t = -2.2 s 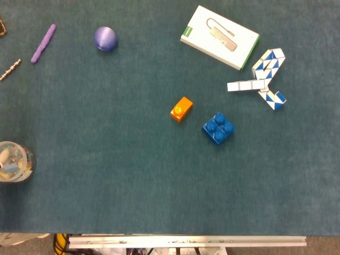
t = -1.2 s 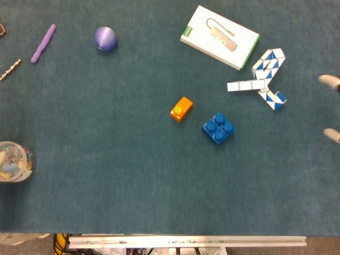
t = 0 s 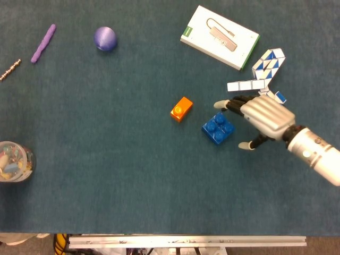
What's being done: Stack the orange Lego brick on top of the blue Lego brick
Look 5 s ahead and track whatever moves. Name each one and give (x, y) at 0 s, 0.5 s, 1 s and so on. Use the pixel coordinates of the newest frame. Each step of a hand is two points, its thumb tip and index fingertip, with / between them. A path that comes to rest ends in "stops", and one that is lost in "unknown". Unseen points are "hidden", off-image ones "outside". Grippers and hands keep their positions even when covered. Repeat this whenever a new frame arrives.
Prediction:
orange Lego brick: (182, 109) (182, 109) (182, 109) (182, 109) (182, 109) (182, 109) (182, 109) (182, 109) (181, 109) (182, 109) (200, 111)
blue Lego brick: (218, 128) (218, 128) (218, 129) (223, 136) (227, 142) stops
five-fingered robot hand: (239, 146)/(215, 105) (230, 148)/(205, 108) (224, 152)/(199, 113) (224, 158)/(198, 118) (222, 154)/(194, 116) (206, 126)/(182, 93) (194, 118)/(173, 94) (190, 120)/(171, 102) (186, 116)/(173, 103) (186, 115)/(175, 105) (204, 116)/(194, 105)

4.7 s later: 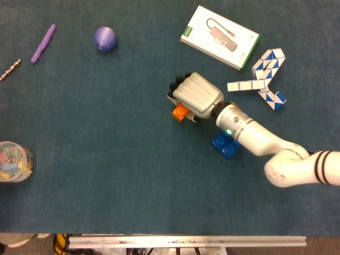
orange Lego brick: (183, 109) (214, 113) (230, 128) (225, 134) (223, 136) (224, 137) (224, 138) (224, 138) stops
five-fingered robot hand: (187, 115)/(177, 105) (219, 118)/(208, 106) (236, 134)/(226, 121) (230, 139)/(220, 128) (229, 140)/(219, 129) (229, 141)/(219, 130) (229, 142)/(219, 131) (229, 143)/(219, 132) (229, 143)/(219, 132) (229, 143)/(220, 133) (232, 141)/(208, 116)

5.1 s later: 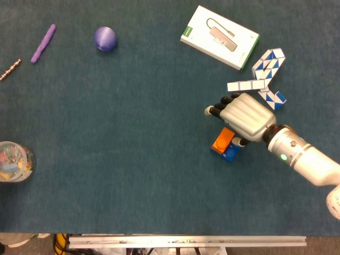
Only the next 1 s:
five-fingered robot hand: (233, 140)/(206, 113) (266, 116)/(245, 80) (338, 109)/(334, 76)

